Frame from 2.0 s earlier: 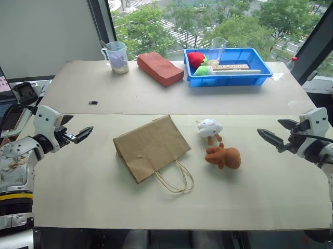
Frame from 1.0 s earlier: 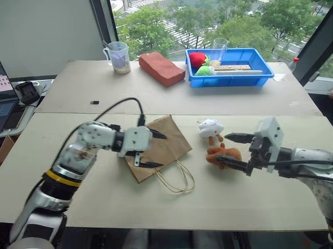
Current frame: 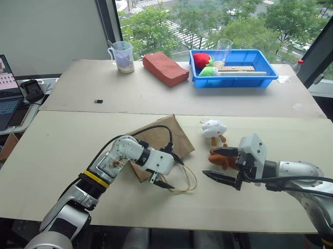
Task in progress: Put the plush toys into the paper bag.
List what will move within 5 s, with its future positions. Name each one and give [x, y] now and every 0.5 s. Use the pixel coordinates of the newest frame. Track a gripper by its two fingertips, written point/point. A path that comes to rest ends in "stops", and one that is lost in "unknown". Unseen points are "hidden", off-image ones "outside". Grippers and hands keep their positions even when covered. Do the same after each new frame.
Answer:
brown paper bag: [153, 149] [155, 149] [156, 149] [156, 143] [149, 139] [144, 143] [143, 129] [142, 115] [140, 118] [142, 119] [145, 121]
left gripper: [175, 188]/[184, 165] [176, 185]/[182, 170] [176, 182]/[180, 176] [177, 161]/[177, 157] [172, 135]/[172, 132] [172, 134]/[172, 131] [159, 91]/[158, 88] [144, 63]/[142, 61] [147, 81]/[145, 79] [153, 99]/[152, 96] [153, 102]/[152, 99]
right gripper: [202, 171]/[212, 151] [202, 170]/[212, 150] [201, 169]/[212, 149] [204, 168]/[216, 148] [182, 154]/[184, 151] [153, 153]/[155, 149] [148, 147]/[150, 143] [146, 138]/[150, 134] [147, 133]/[153, 127] [175, 136]/[186, 124] [218, 156]/[227, 143]

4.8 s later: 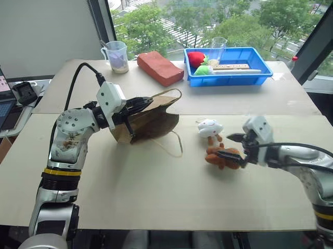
brown paper bag: [145, 120] [145, 123] [144, 125] [143, 125] [141, 125] [139, 126] [140, 126] [140, 126] [141, 128] [143, 127] [151, 124]
brown plush animal: [224, 157] [221, 154] [201, 131] [179, 133] [156, 136] [145, 137] [144, 136] [145, 136] [146, 136] [148, 134] [152, 132]
white cloud plush: [210, 130] [210, 130] [210, 130] hidden hidden [207, 129] [205, 128] [184, 129] [158, 127] hidden hidden
left gripper: [153, 101]/[152, 98] [154, 103]/[153, 101] [154, 103]/[153, 101] [156, 103]/[155, 100] [158, 102]/[157, 99] [157, 104]/[156, 101] [156, 105]/[155, 102] [157, 105]/[156, 102] [161, 105]/[160, 103] [163, 107]/[162, 104] [165, 106]/[164, 104]
right gripper: [214, 153]/[226, 137] [223, 161]/[229, 151] [208, 137]/[211, 133] [185, 136]/[193, 126] [163, 134]/[175, 120] [191, 131]/[205, 120] [201, 128]/[209, 121] [180, 129]/[186, 124] [154, 126]/[159, 122] [146, 123]/[151, 117] [151, 124]/[159, 115]

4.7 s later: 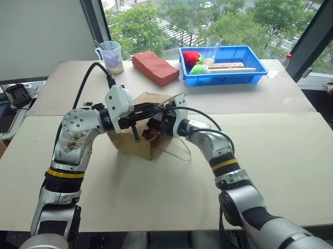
brown paper bag: [145, 126] [155, 122] [165, 118] [165, 116] [166, 119] [166, 120] [165, 122] [161, 127] [158, 128] [161, 128] [162, 128]
brown plush animal: [149, 133] [155, 131] [160, 129] [160, 128] [160, 130] [161, 131] [161, 131] hidden hidden hidden hidden
left gripper: [164, 107]/[163, 105] [166, 106]/[165, 103] [167, 104]/[166, 101] [166, 98]/[165, 95] [165, 91]/[163, 88] [166, 90]/[165, 88] [165, 92]/[164, 89] [165, 93]/[164, 91] [152, 102]/[143, 87] [141, 127]/[128, 107] [147, 131]/[133, 111]
right gripper: [147, 123]/[153, 116] [154, 125]/[162, 115] [161, 127]/[172, 114] [161, 126]/[174, 111] [169, 146]/[182, 129] [166, 164]/[174, 155] [168, 154]/[170, 152] [160, 133]/[162, 130] [159, 125]/[161, 123] stops

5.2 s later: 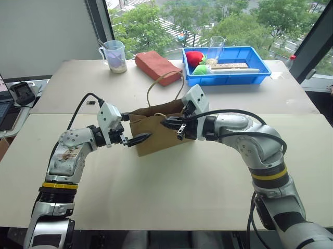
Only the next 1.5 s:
brown paper bag: [162, 128] [169, 129] [175, 131] [180, 140]
left gripper: [152, 134]/[138, 114] [153, 132]/[144, 120] [154, 131]/[150, 126] [155, 137]/[153, 135]
right gripper: [160, 123]/[162, 120] [172, 115]/[178, 103] [183, 106]/[194, 85] [198, 116]/[208, 89]

